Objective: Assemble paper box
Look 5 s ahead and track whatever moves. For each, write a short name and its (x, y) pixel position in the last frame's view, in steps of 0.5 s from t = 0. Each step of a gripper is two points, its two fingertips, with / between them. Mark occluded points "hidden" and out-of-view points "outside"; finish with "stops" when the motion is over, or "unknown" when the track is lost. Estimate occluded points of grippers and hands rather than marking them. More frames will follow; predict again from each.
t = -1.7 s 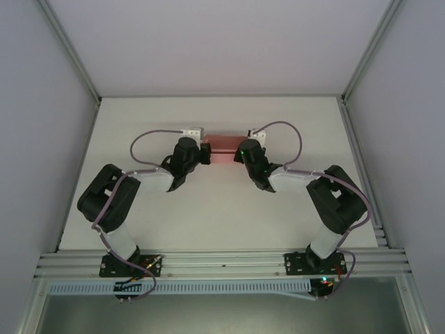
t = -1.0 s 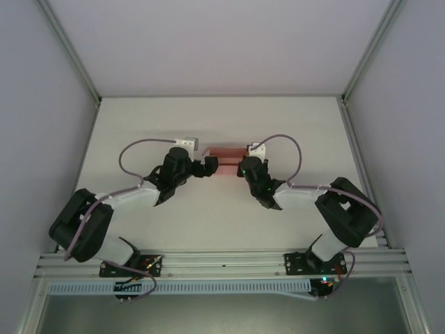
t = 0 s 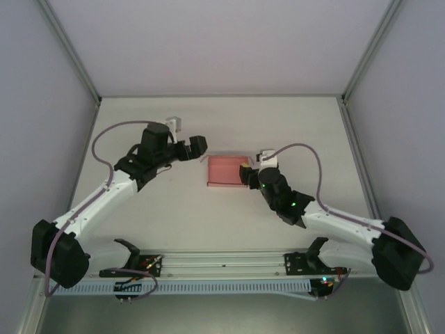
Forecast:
pink paper box: (227, 171) (228, 172) (231, 176) (232, 176) (225, 174) (225, 173) (227, 168) (237, 172) (236, 174) (235, 176) (233, 184)
robot's left gripper: (182, 144)/(203, 139) (192, 148)/(212, 143) (206, 171)/(219, 168) (215, 172)/(218, 171) (209, 173)/(211, 172) (209, 172)/(211, 171) (202, 157)/(214, 154) (222, 155)/(237, 178) (221, 171)/(231, 194) (223, 174)/(227, 183) (220, 183)/(222, 192)
robot's right gripper: (244, 163)/(261, 160) (245, 133)/(269, 134) (245, 172)/(262, 173) (243, 170)/(261, 172) (246, 162)/(264, 169) (233, 167)/(242, 173) (237, 162)/(242, 166) (244, 163)/(249, 171) (244, 166)/(249, 175) (244, 161)/(254, 180) (266, 148)/(283, 148)

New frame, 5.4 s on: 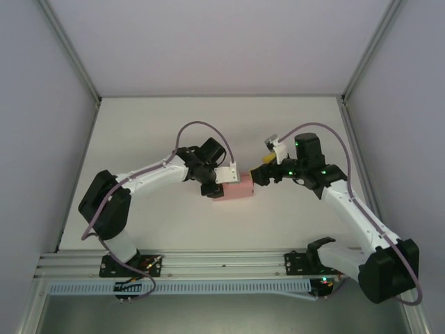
robot's left gripper: (221, 183)/(222, 192) (221, 184)/(222, 193) (220, 184)/(222, 193) (221, 182)/(222, 190) (223, 180)/(225, 189) (224, 180)/(225, 189) (223, 180)/(225, 192) (217, 168)/(225, 186) (198, 171)/(206, 180) (207, 178)/(210, 181) (210, 180)/(210, 180)
robot's right gripper: (249, 169)/(262, 158) (249, 177)/(257, 169) (251, 176)/(254, 172) (252, 174)/(252, 174) (252, 173)/(252, 173) (254, 175)/(254, 175) (254, 180)/(254, 180) (250, 178)/(251, 178) (248, 180)/(249, 180) stops

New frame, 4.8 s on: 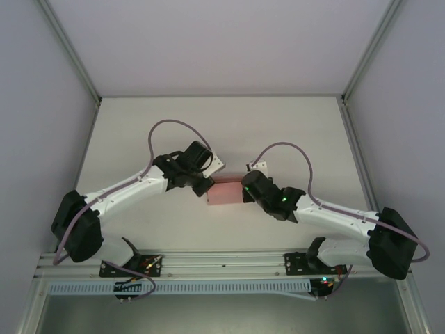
pink paper box: (227, 190) (226, 190) (224, 191) (223, 192) (222, 193) (221, 192) (220, 192) stops
robot's left gripper: (209, 181)/(209, 181) (210, 181)/(210, 181) (208, 180)/(208, 180) (206, 185)/(206, 185) (200, 185)/(200, 185) (195, 180)/(198, 181) (194, 182)/(197, 182) (195, 186)/(195, 186) stops
robot's right gripper: (247, 181)/(248, 181) (246, 183)/(247, 183) (245, 184)/(245, 184) (243, 184)/(243, 184) (239, 184)/(239, 184) (238, 185)/(238, 185) (237, 184)/(237, 184) (235, 184)/(235, 184) (229, 187)/(239, 186) (231, 173)/(249, 171) (234, 173)/(247, 174)

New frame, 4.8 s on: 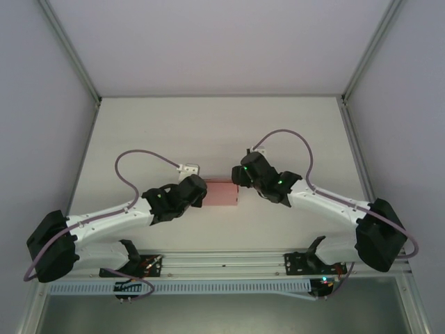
pink paper box: (218, 192) (216, 192) (215, 192) (215, 192) (214, 192) (213, 192) (213, 192) (211, 193) (220, 167) (228, 165) (227, 166)
robot's left gripper: (195, 186)/(195, 186) (192, 188)/(204, 191) (178, 179)/(202, 178) (193, 185)/(200, 184) (195, 184)/(197, 184) (183, 169)/(204, 166) (160, 151)/(184, 147) (150, 153)/(174, 148) (135, 151)/(161, 144) (130, 154)/(156, 147) (127, 150)/(154, 145)
robot's right gripper: (235, 170)/(250, 170) (234, 178)/(246, 179) (234, 179)/(244, 180) (233, 179)/(243, 179) (233, 182)/(241, 180) (230, 174)/(250, 171) (217, 198)/(223, 175) (216, 198)/(216, 188) (225, 170)/(225, 161) (231, 171)/(233, 153) (227, 178)/(233, 152)

